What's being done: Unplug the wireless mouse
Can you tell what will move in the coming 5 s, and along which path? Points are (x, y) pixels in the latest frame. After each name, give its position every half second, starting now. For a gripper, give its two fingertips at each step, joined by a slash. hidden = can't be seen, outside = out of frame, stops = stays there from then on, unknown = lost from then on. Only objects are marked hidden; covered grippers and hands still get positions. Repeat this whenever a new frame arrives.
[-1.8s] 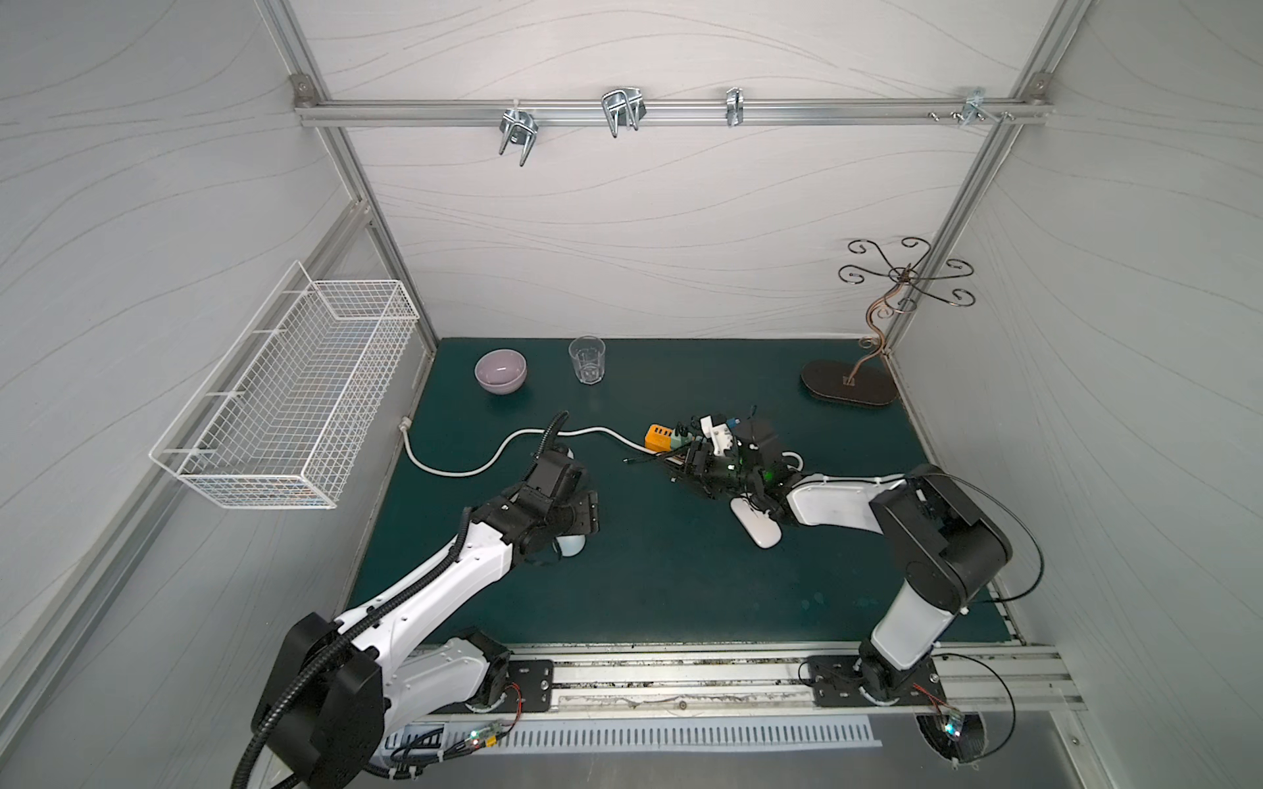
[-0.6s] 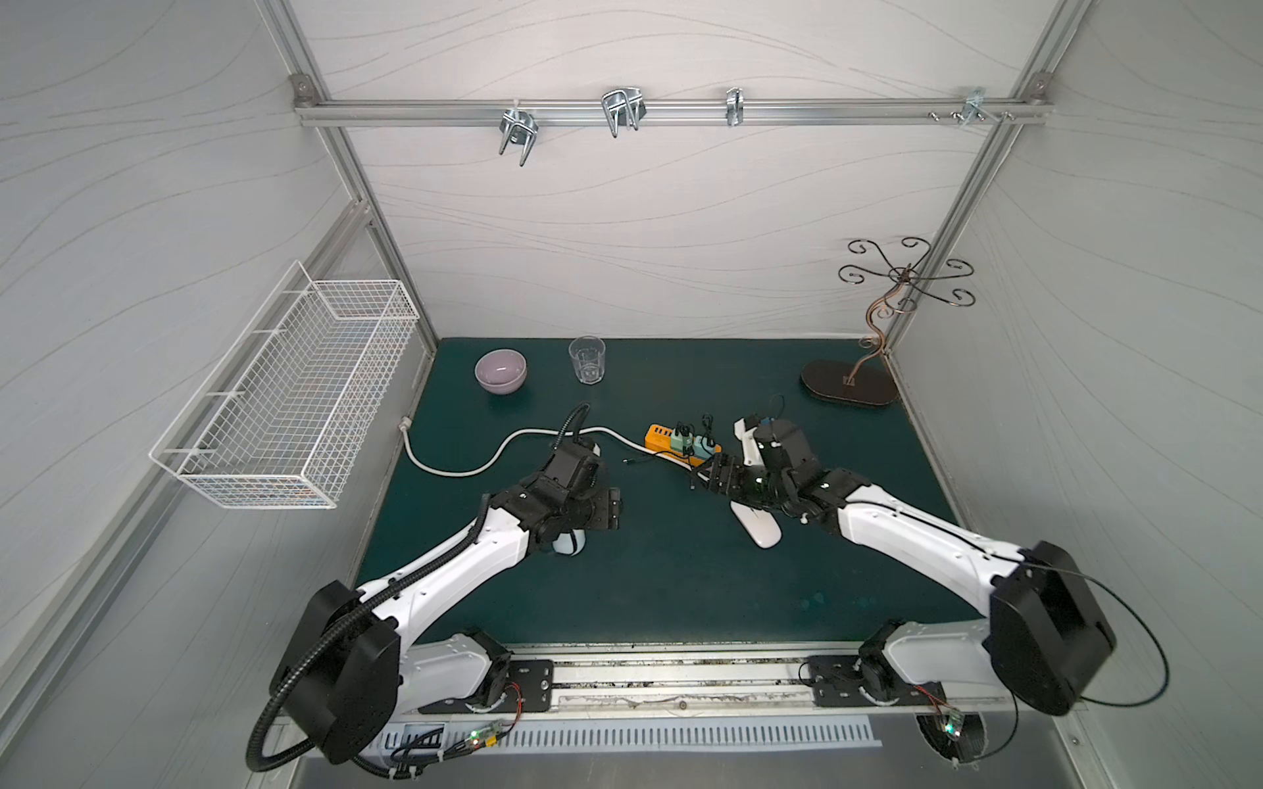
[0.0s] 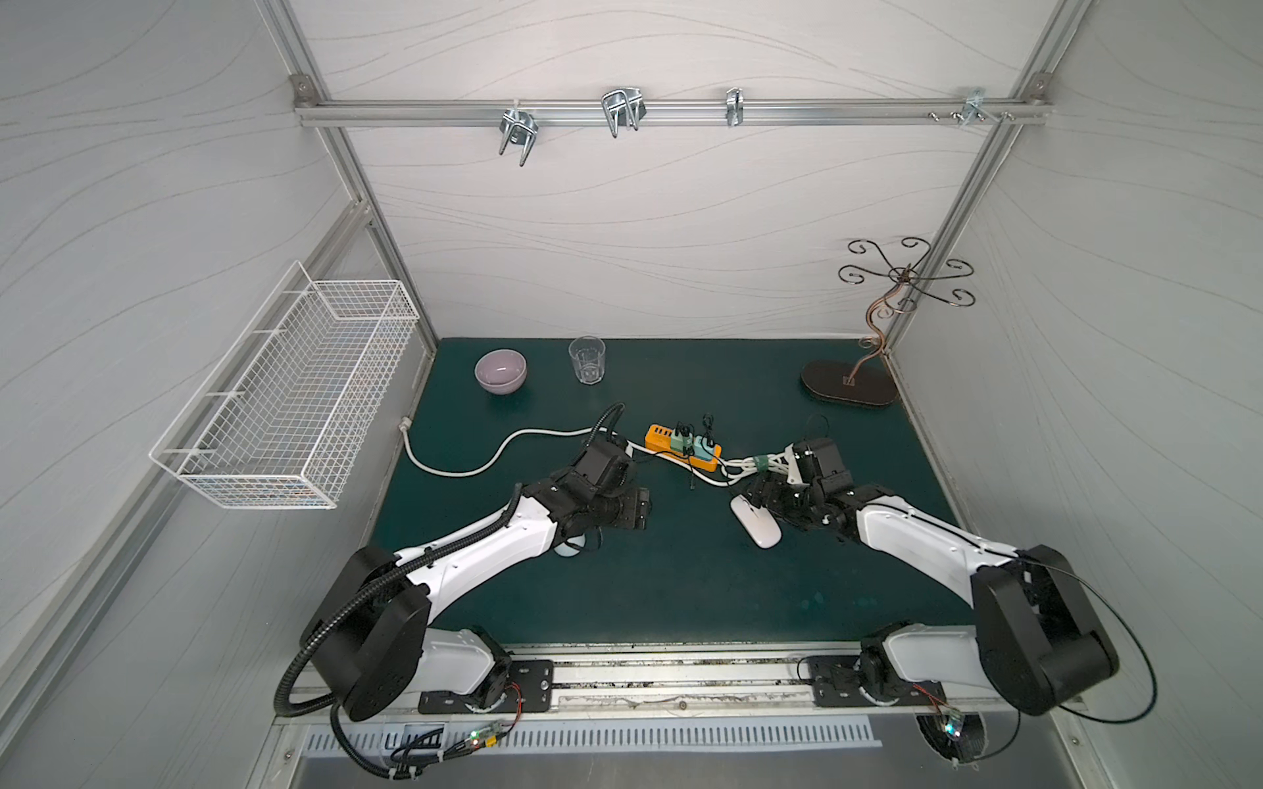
white wireless mouse: (756, 521) (744, 525) (713, 531) (678, 527) (662, 523) (664, 523) (665, 524) (666, 525) (667, 525) (669, 519) (671, 512)
left gripper: (643, 527)/(647, 491) (643, 525)/(647, 489) (642, 523)/(646, 488) (636, 521)/(640, 486) (632, 533)/(639, 494) (645, 545)/(655, 508) (666, 550)/(679, 517) stops
right gripper: (746, 503)/(748, 483) (730, 513)/(732, 497) (701, 531)/(704, 512) (668, 535)/(676, 514) (665, 527)/(675, 505) (726, 504)/(731, 487) (749, 495)/(754, 479) (745, 495)/(751, 479) (744, 495)/(750, 479) (730, 490)/(735, 475) (712, 484)/(716, 469)

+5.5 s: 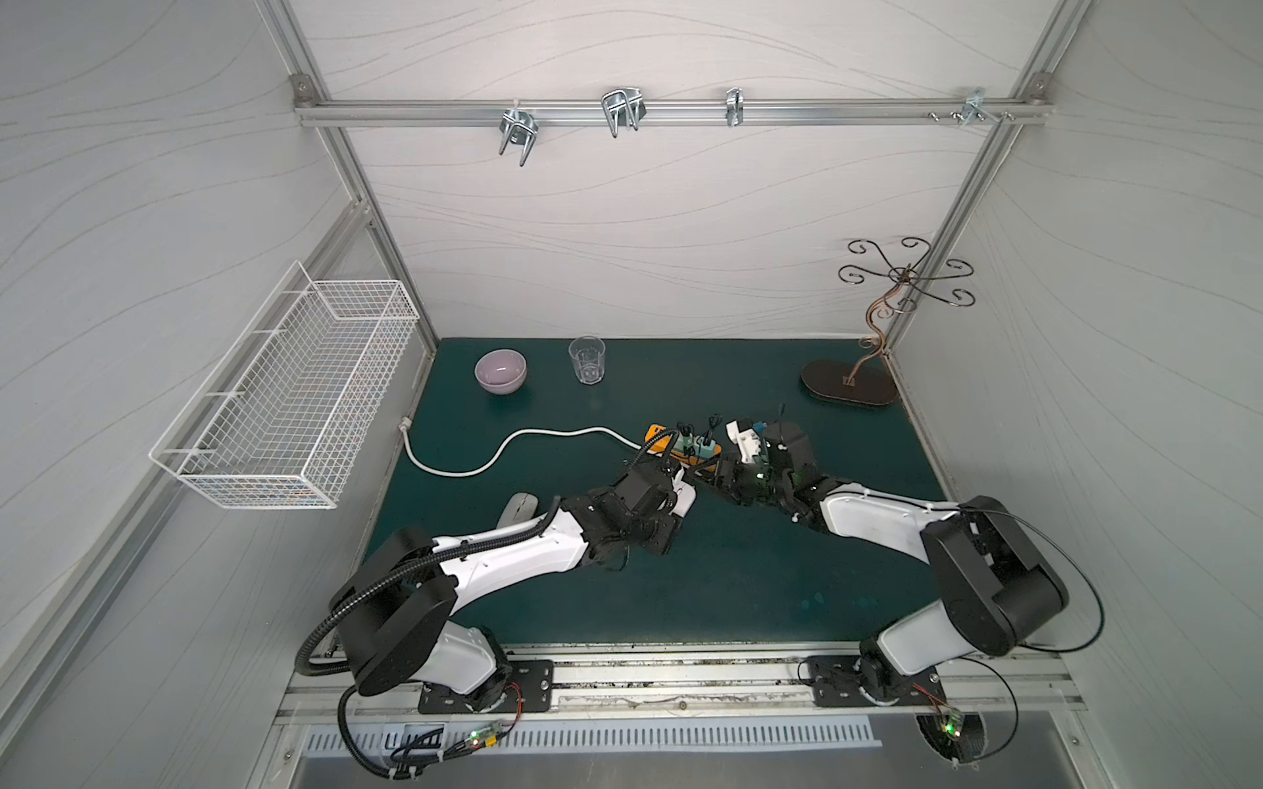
white wireless mouse: (673, 505) (671, 503) (668, 500) (666, 499) (663, 500) (658, 500) (655, 499) (657, 497) (657, 497) (657, 511) (639, 527)
left gripper: (667, 546)/(679, 517) (666, 545)/(677, 516) (664, 544)/(674, 514) (662, 544)/(672, 513) (659, 545)/(669, 514) (654, 546)/(666, 515) (651, 546)/(663, 515) (653, 544)/(665, 513) (655, 542)/(667, 511) (651, 556)/(663, 525) (634, 572)/(647, 537)
right gripper: (695, 477)/(697, 464) (689, 476)/(691, 464) (684, 475)/(685, 463) (680, 473)/(682, 462) (676, 473)/(678, 462) (669, 471)/(671, 461) (665, 469)/(667, 460) (665, 467)/(667, 460) (665, 466)/(667, 460) (671, 456)/(673, 450) (683, 438)/(685, 432)

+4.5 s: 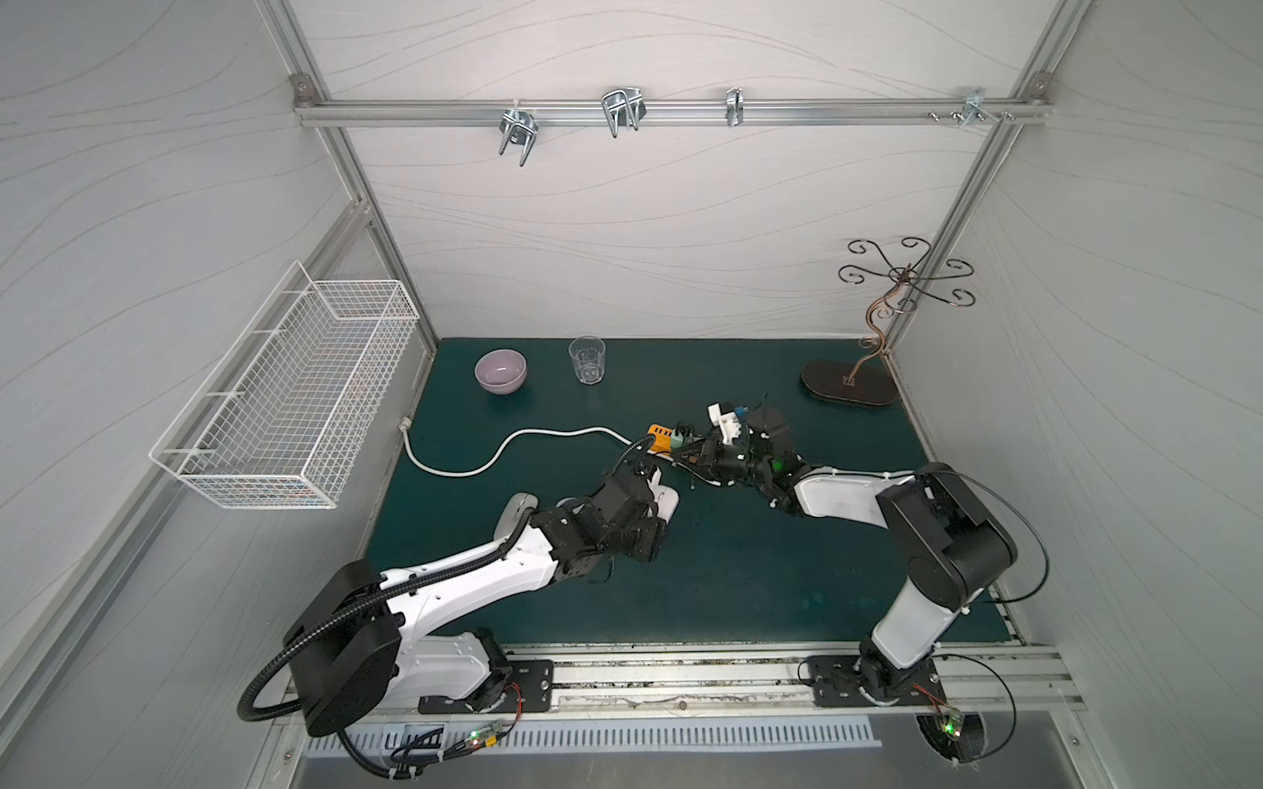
white wireless mouse: (657, 511) (639, 527) (630, 528) stops
left gripper: (651, 556)/(663, 525) (634, 572)/(647, 537) (629, 567)/(641, 531) (627, 562)/(636, 527) (633, 562)/(639, 529) (643, 562)/(649, 529) (643, 554)/(647, 517) (635, 546)/(639, 509) (633, 530)/(636, 492) (632, 505)/(634, 466) (638, 465)/(638, 429)
right gripper: (671, 456)/(673, 450) (683, 438)/(685, 432) (676, 461)/(677, 454) (671, 481)/(671, 473) (673, 488)/(673, 480) (675, 491)/(675, 481) (677, 497)/(677, 485) (679, 497)/(681, 481) (685, 484)/(687, 464) (701, 471)/(703, 450) (722, 461)/(724, 442)

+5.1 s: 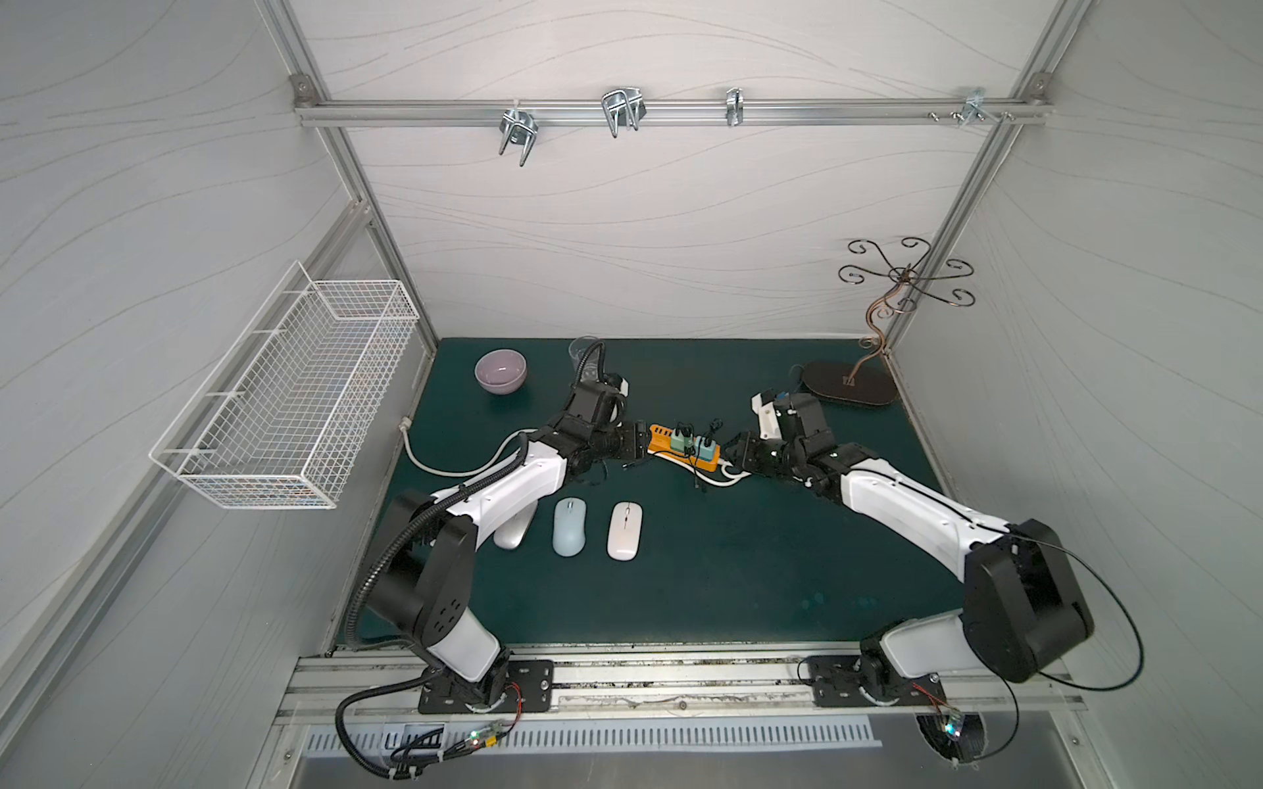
left gripper: (639, 460)/(639, 424) (652, 457)/(652, 422) (655, 456)/(655, 422) (655, 458)/(655, 425) (657, 460)/(657, 426) (661, 460)/(661, 427) (665, 457)/(664, 426) (670, 450)/(668, 420) (671, 443)/(669, 414) (671, 440)/(668, 411) (668, 430)/(663, 403)
right gripper: (722, 460)/(724, 442) (718, 461)/(718, 443) (712, 452)/(712, 433) (706, 450)/(706, 430) (703, 457)/(703, 437) (701, 458)/(700, 438) (699, 456)/(698, 437) (696, 453)/(696, 433) stops

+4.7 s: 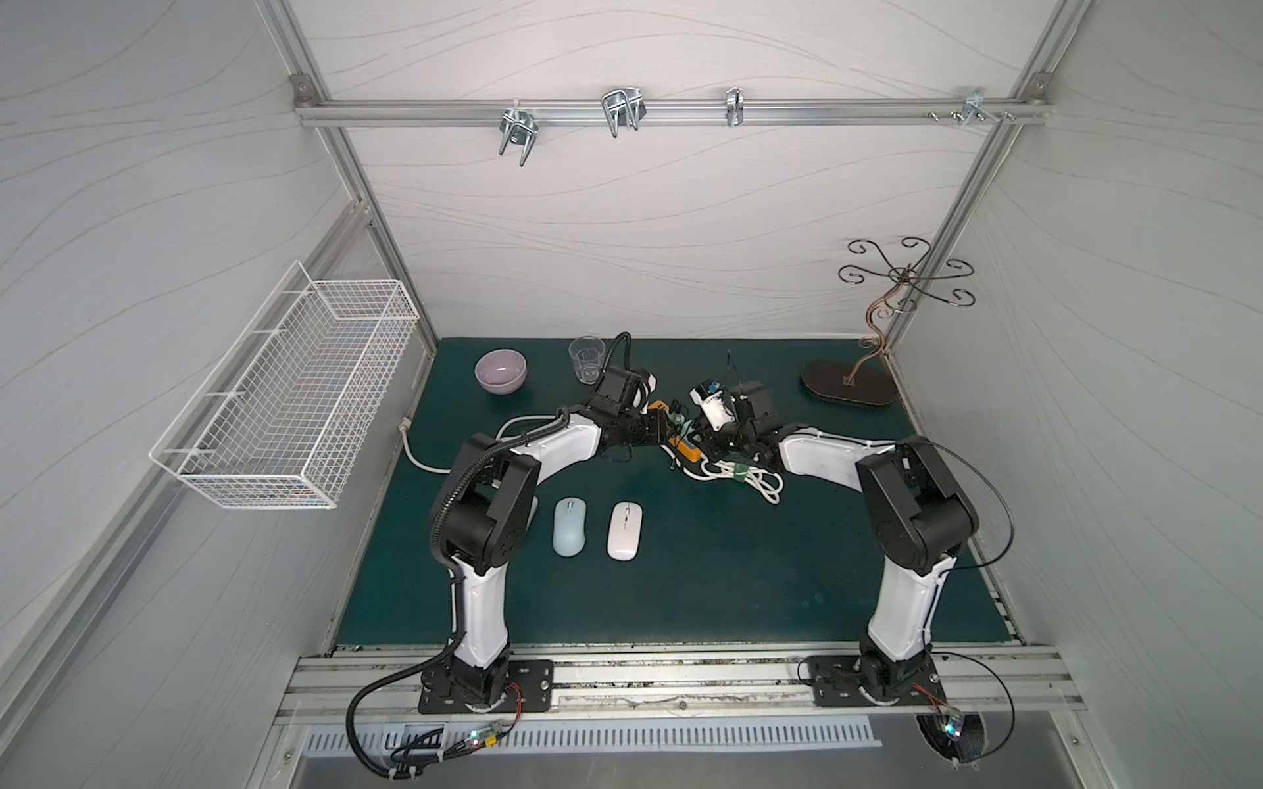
left gripper: (671, 438)/(667, 410) (666, 423)/(660, 397) (661, 408)/(654, 384) (661, 407)/(655, 384) (663, 416)/(663, 392) stops

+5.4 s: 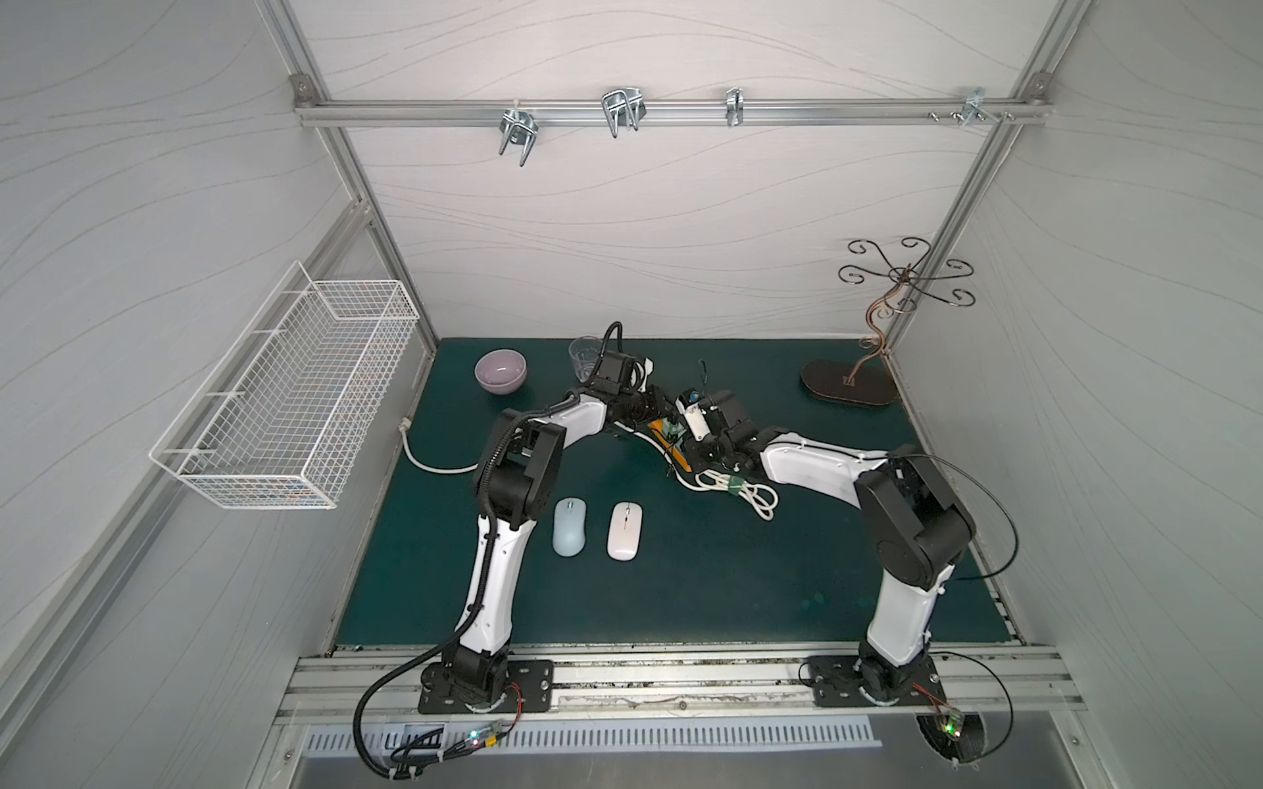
right gripper: (683, 454)/(689, 436) (683, 452)/(689, 434) (683, 453)/(689, 436) (682, 453)/(688, 435) (681, 452)/(687, 435) (683, 454)/(689, 436) (681, 454)/(689, 438) (681, 455)/(689, 439) (677, 448)/(687, 432) (687, 451)/(697, 435) (706, 454)/(716, 437)

